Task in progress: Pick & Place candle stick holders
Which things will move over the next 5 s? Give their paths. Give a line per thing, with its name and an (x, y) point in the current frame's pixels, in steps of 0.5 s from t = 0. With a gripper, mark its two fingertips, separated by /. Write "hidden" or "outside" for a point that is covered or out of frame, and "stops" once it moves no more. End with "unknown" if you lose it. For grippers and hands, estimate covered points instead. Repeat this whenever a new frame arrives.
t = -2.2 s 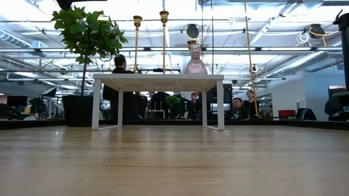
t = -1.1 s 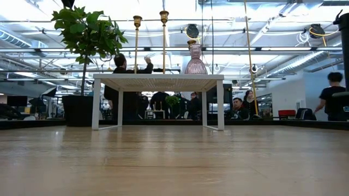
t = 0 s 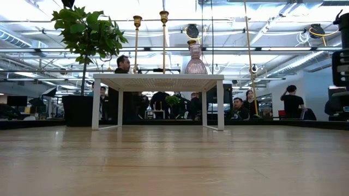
clear ribbed glass candle holder: hidden hidden hidden (318, 108) (285, 89) (209, 37) (169, 25) (159, 39) (160, 47) (162, 53) (159, 47)
robot's right gripper: outside outside/(337, 105) (333, 101)/(295, 105) (313, 94)/(278, 98) (286, 79)/(272, 84) (197, 8)/(194, 15) (158, 2)/(160, 7) (148, 30)/(153, 33) (152, 41)/(157, 44) (152, 42)/(157, 44) (151, 36)/(156, 39)

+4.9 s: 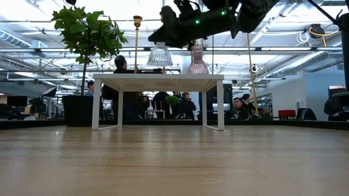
clear ribbed glass candle holder: (160, 50) (154, 35) (149, 54) (156, 60) (157, 62) (159, 61) (163, 61) stops
robot's left gripper: outside outside outside outside outside outside outside outside (1, 20)/outside outside outside
robot's right gripper: (151, 38)/(155, 41) (146, 24)/(151, 28) (141, 42)/(147, 45) (147, 52)/(153, 54) (149, 54)/(157, 56) (148, 52)/(157, 53) (154, 36)/(164, 38) (152, 29)/(161, 31) (145, 26)/(151, 30) (141, 17)/(146, 26) (141, 17)/(145, 26)

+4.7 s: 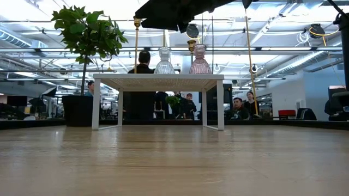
green ribbed glass candle holder: hidden hidden hidden (6, 105) (37, 90) (84, 71) (119, 50) (129, 49) (129, 61) stops
robot's left gripper: outside outside outside (16, 98)/(1, 95) (57, 83)/(52, 80) (105, 63)/(107, 60) (126, 35)/(130, 31) (135, 39)/(140, 36) (135, 53)/(141, 52) (129, 53)/(138, 52) (123, 22)/(129, 17)
robot's right gripper: (141, 17)/(146, 26) (141, 17)/(146, 26) (141, 18)/(146, 27) (141, 18)/(146, 27) (152, 5)/(155, 15) outside outside outside outside outside outside

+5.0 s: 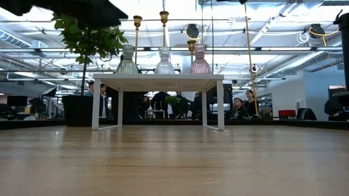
robot's left gripper: (123, 22)/(129, 17) outside (90, 9)/(90, 9) (81, 9)/(81, 9) (72, 16)/(72, 16) (83, 28)/(83, 28) (87, 39)/(87, 38) stops
robot's right gripper: outside outside (263, 9)/(263, 9) (276, 21)/(276, 21) (285, 27)/(285, 27) (287, 31)/(287, 31) (284, 36)/(284, 36) (283, 41)/(283, 41) stops

